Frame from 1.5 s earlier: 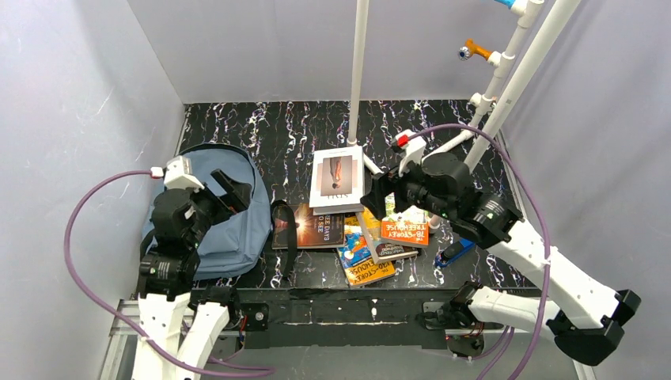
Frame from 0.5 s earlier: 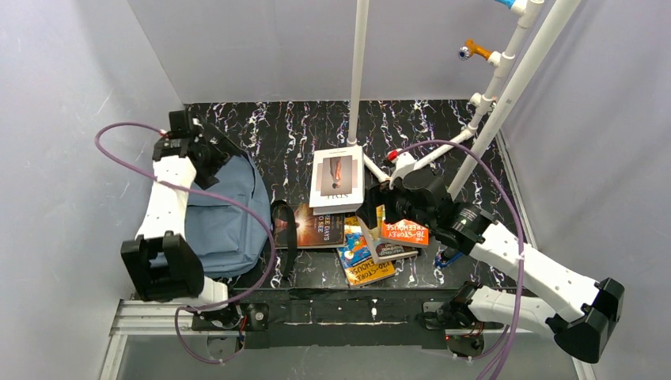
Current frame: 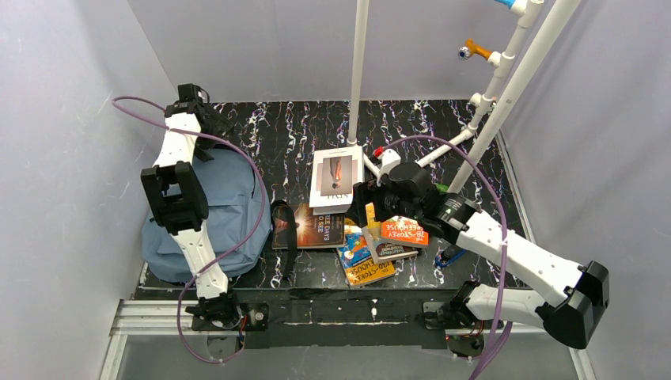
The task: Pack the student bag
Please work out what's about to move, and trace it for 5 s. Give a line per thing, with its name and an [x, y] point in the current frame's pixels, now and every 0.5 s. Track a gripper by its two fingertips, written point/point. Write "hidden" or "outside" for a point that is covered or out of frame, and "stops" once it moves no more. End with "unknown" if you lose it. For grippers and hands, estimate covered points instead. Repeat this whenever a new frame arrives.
blue backpack: [207, 215] [224, 210] [241, 205] [258, 200] [271, 203] [277, 211] [276, 218] [276, 225] [278, 229] [271, 222] [236, 156]
robot's left gripper: [212, 158]/[231, 139] [229, 158]/[231, 156] [246, 144]/[246, 144] [243, 131]/[243, 131] [310, 159]/[310, 159] [325, 187]/[325, 187] [330, 193]/[330, 193] [330, 184]/[332, 203] [266, 168]/[296, 175] [255, 213]/[275, 208] [246, 174]/[246, 174]
robot's right gripper: [346, 214]/[372, 203] [338, 215]/[364, 205] [340, 211]/[366, 202] [337, 212]/[363, 203] [331, 204]/[357, 196] [340, 156]/[368, 159] [317, 158]/[341, 164] [326, 180]/[326, 180] [330, 181]/[330, 181] [331, 185]/[331, 185] [316, 197]/[318, 197]

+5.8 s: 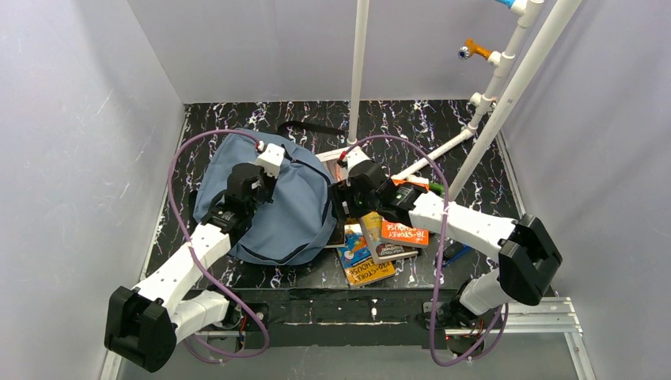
blue backpack: [266, 197] [273, 199] [281, 203] [281, 204] [280, 204] [277, 202] [272, 198] [268, 201] stops
robot's left gripper: [269, 176]/[269, 176] [282, 182]/[282, 182] [287, 183]/[287, 183] [288, 183]/[288, 183] [287, 184]/[287, 184] [276, 177]/[276, 177] [271, 175]/[271, 175] [254, 169]/[254, 169] [258, 174]/[267, 175] [282, 179]/[298, 173] [304, 198]/[323, 193]
robot's right gripper: [332, 214]/[354, 204] [315, 172]/[336, 162] [309, 170]/[317, 164] [306, 171]/[314, 165] [309, 168]/[312, 166] [312, 164]/[312, 164] [311, 160]/[311, 160] [314, 184]/[314, 184] [318, 202]/[318, 202] [321, 212]/[321, 212] [321, 214]/[321, 214]

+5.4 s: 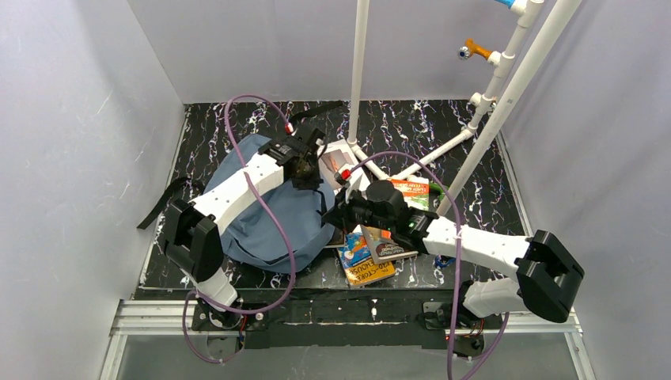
blue backpack: [268, 207] [259, 202] [258, 218] [260, 214] [259, 214] [258, 215] [259, 214] [261, 214] [262, 215] stops
robot's left gripper: [313, 186]/[313, 186] [297, 178]/[297, 178] [276, 184]/[298, 180] [287, 212]/[304, 212] [304, 199]/[314, 198] [294, 212]/[308, 212] [313, 236]/[314, 236] [314, 239]/[314, 239] [309, 220]/[317, 218] [307, 201]/[311, 196] [306, 202]/[315, 188]
robot's right gripper: [321, 219]/[321, 219] [307, 223]/[307, 223] [311, 204]/[311, 204] [313, 207]/[313, 207] [308, 209]/[308, 209] [311, 208]/[311, 208] [308, 201]/[308, 201] [314, 180]/[314, 180] [313, 183]/[313, 183] stops

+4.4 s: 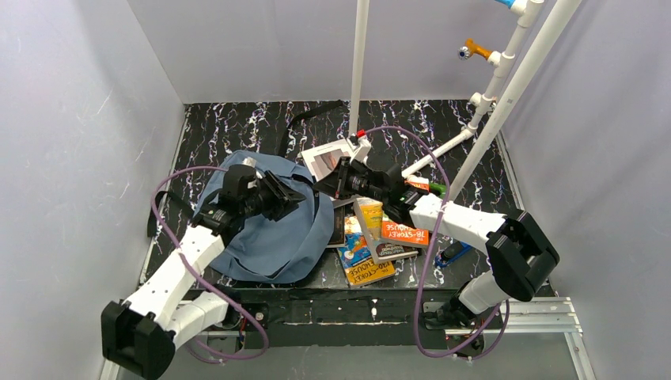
robot's left gripper: [299, 204]/[305, 198] [308, 201]/[315, 192] [310, 196]/[314, 190] [315, 201]/[320, 192] [316, 188]/[316, 188] [310, 179]/[310, 179] [310, 178]/[310, 178] [294, 189]/[310, 180] [313, 211]/[326, 207] [318, 196]/[318, 196] [288, 150]/[288, 150]
robot's right gripper: [314, 185]/[314, 185] [314, 186]/[314, 186] [314, 186]/[314, 186] [314, 186]/[314, 186] [313, 188]/[313, 188] [313, 206]/[313, 206] [310, 226]/[310, 226] [310, 226]/[310, 226] [311, 226]/[311, 226] [313, 224]/[313, 224] [294, 229]/[294, 229]

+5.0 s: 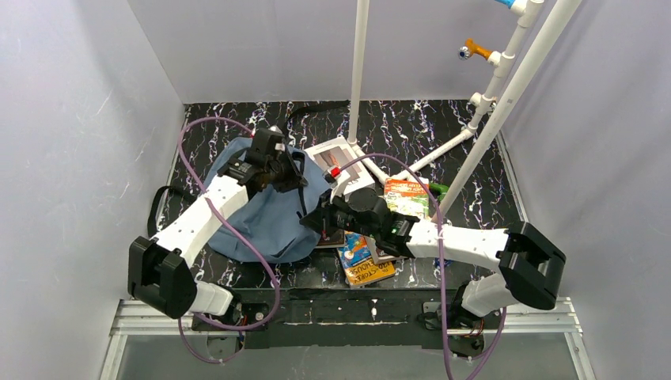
blue backpack: [265, 203] [255, 211] [254, 220] [257, 215] [255, 207] [246, 199] [237, 197] [250, 216] [252, 217] stops
robot's left gripper: [304, 180]/[304, 180] [278, 151]/[278, 151] [271, 176]/[292, 167] [288, 193]/[308, 187] [307, 200]/[318, 198] [299, 164]/[299, 164] [280, 146]/[280, 146] [263, 136]/[263, 136] [261, 148]/[288, 141] [288, 213]/[306, 213] [306, 229]/[307, 229]
robot's right gripper: [300, 223]/[300, 223] [295, 229]/[295, 229] [301, 239]/[301, 239] [301, 238]/[301, 238] [303, 239]/[303, 239] [302, 223]/[302, 223] [280, 217]/[280, 217] [296, 194]/[296, 194] [302, 208]/[302, 208] [315, 199]/[315, 199] [318, 197]/[318, 197]

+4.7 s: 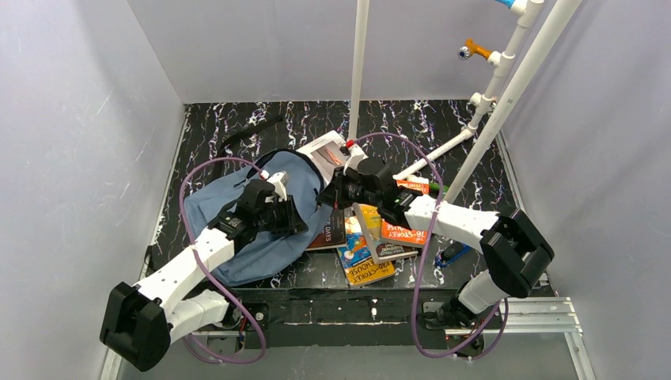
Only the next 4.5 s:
robot's left gripper: [306, 228]/[307, 228] [306, 233]/[307, 233] [306, 199]/[315, 194] [302, 172]/[315, 159] [313, 164]/[313, 164] [312, 155]/[312, 155] [307, 156]/[307, 156] [301, 153]/[301, 153] [292, 156]/[311, 147] [272, 196]/[295, 193]
robot's right gripper: [317, 197]/[317, 197] [322, 184]/[322, 184] [323, 186]/[323, 186] [323, 187]/[323, 187] [320, 193]/[320, 193] [301, 227]/[301, 227] [298, 231]/[298, 231] [287, 235]/[287, 235] [287, 252]/[287, 252] [303, 225]/[303, 225]

